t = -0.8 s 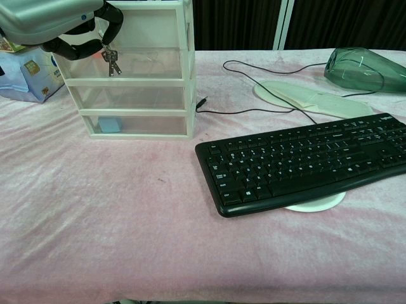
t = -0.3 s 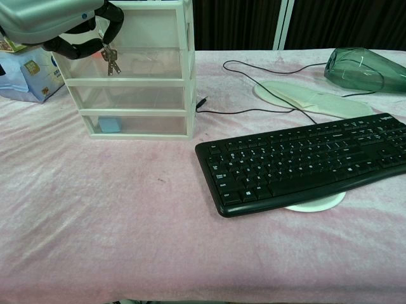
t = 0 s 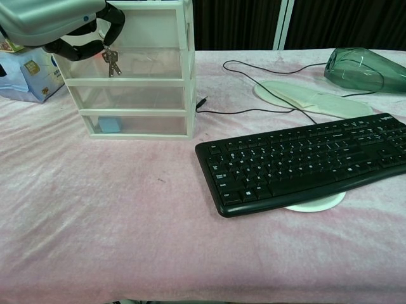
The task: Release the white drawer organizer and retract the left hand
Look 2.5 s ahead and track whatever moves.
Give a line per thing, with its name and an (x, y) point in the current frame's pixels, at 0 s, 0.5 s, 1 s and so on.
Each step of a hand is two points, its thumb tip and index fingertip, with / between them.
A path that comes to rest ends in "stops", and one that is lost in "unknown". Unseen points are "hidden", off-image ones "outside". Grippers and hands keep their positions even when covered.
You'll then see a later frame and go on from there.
left robot hand: (103, 44)/(107, 44) (101, 46)/(105, 45) (96, 47)/(100, 44) (79, 55)/(91, 33) (66, 61)/(84, 25) outside

